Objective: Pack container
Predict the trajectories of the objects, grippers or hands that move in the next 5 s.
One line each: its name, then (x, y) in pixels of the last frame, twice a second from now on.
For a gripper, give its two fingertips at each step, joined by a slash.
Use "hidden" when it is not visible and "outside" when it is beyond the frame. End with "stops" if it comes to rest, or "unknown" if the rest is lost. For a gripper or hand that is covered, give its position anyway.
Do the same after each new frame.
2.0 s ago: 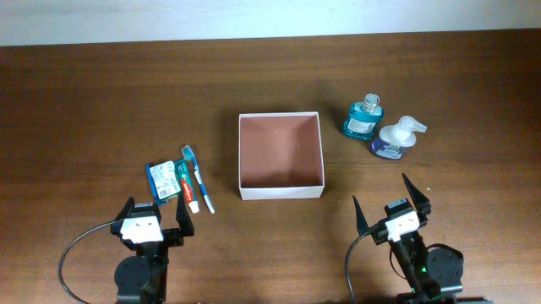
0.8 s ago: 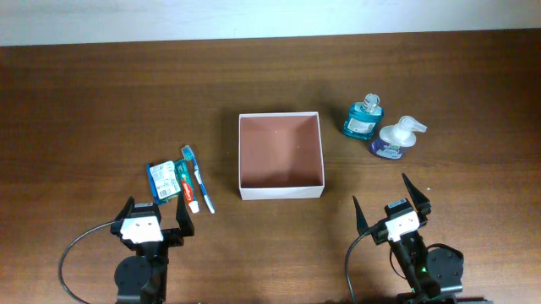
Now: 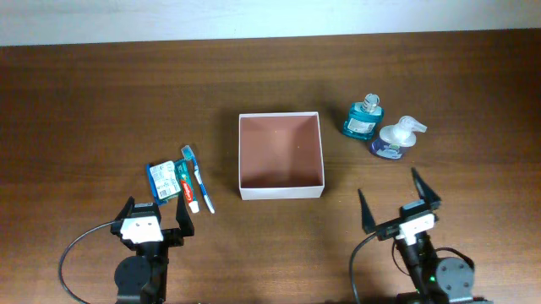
teal mouthwash bottle: (363, 119) (363, 119) (363, 119) (363, 119) (363, 119) (363, 119) (361, 119) (360, 119) (354, 119) (333, 120) (313, 121)
robot's right gripper: (363, 187)/(409, 170) (397, 132)/(452, 123) (378, 109)/(425, 99) (357, 98)/(394, 90) (357, 102)/(385, 98) (349, 101)/(376, 100) (359, 100)/(375, 99) (361, 100)/(372, 99) (351, 92)/(361, 91) (325, 68)/(335, 66) (301, 85)/(310, 84)

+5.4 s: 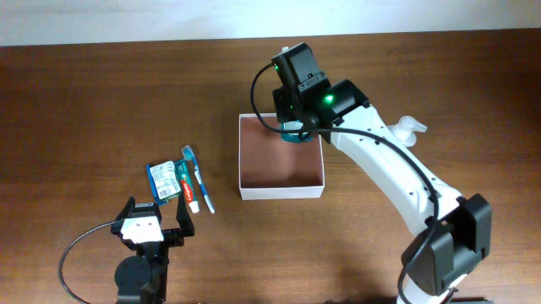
robot's right gripper: (289, 97)/(297, 95) (289, 100)/(297, 98) (296, 102)/(304, 100) (294, 102)/(303, 101) (290, 102)/(313, 98) (404, 109)/(440, 113) (399, 125)/(436, 133) (391, 125)/(428, 134) (387, 125)/(423, 133) (389, 122)/(421, 129) (396, 124)/(423, 130)

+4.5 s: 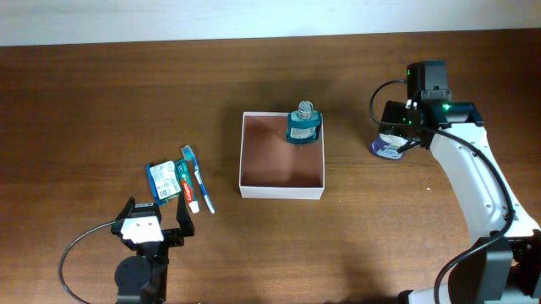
purple soap pump bottle: (396, 139) (396, 139) (395, 139) (392, 137) (376, 136) (350, 131) (319, 132) (303, 141) (304, 145) stops
robot's right gripper: (389, 122)/(421, 129) (396, 124)/(423, 130) (399, 123)/(420, 128) (402, 119)/(423, 123) (401, 113)/(423, 118) (363, 105)/(386, 105) (315, 119)/(338, 115) (306, 122)/(327, 117) (303, 129)/(323, 124) (302, 129)/(324, 124) (298, 128)/(324, 122)

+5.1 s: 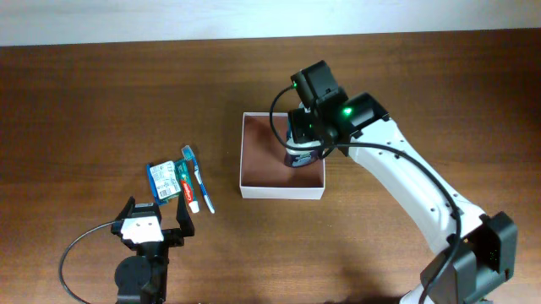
robot's left gripper: (134, 198)/(179, 193) (134, 198)/(179, 193) (134, 198)/(179, 193) (141, 182)/(189, 185) (140, 155)/(186, 153) (154, 164)/(187, 159) (153, 181)/(181, 171) (160, 182)/(179, 175) (152, 182)/(176, 173) (156, 183)/(174, 176) (157, 177)/(170, 172)
robot's right gripper: (298, 125)/(325, 119) (369, 98)/(419, 98) (410, 98)/(461, 106) stops

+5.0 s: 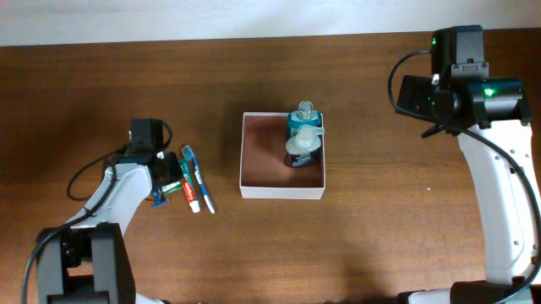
green and white soap bar pack: (167, 175) (171, 137) (241, 139) (265, 165) stops
small toothpaste tube: (187, 185) (187, 185) (187, 185) (187, 185) (187, 185) (187, 185) (187, 185) (187, 185) (191, 171) (226, 122) (256, 130)
robot's left gripper: (157, 177)/(170, 172) (160, 139)/(173, 135) (231, 136)/(244, 137) (264, 149)/(272, 150) (223, 135)/(231, 135) (171, 171)/(196, 163) (177, 189)/(198, 181) (185, 193)/(195, 188) (181, 175)/(184, 173) (231, 129)/(234, 129) (268, 142)/(271, 142)

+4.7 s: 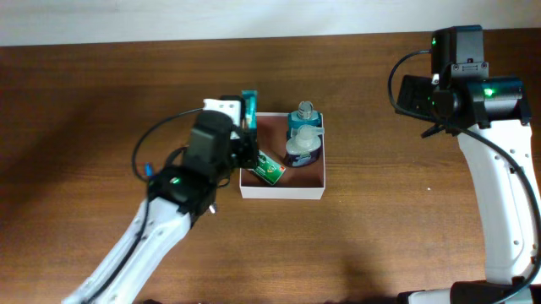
small toothpaste tube: (250, 122) (260, 136) (270, 147) (279, 151) stops
robot's left gripper: (252, 131)/(255, 131) (269, 146)/(272, 146) (270, 150)/(273, 150) (269, 152)/(272, 152) (261, 153)/(276, 154) (240, 126)/(257, 127) (188, 151)/(195, 149) (199, 172)/(206, 170) (200, 178)/(210, 175) (202, 166)/(213, 162) (191, 170)/(204, 166)

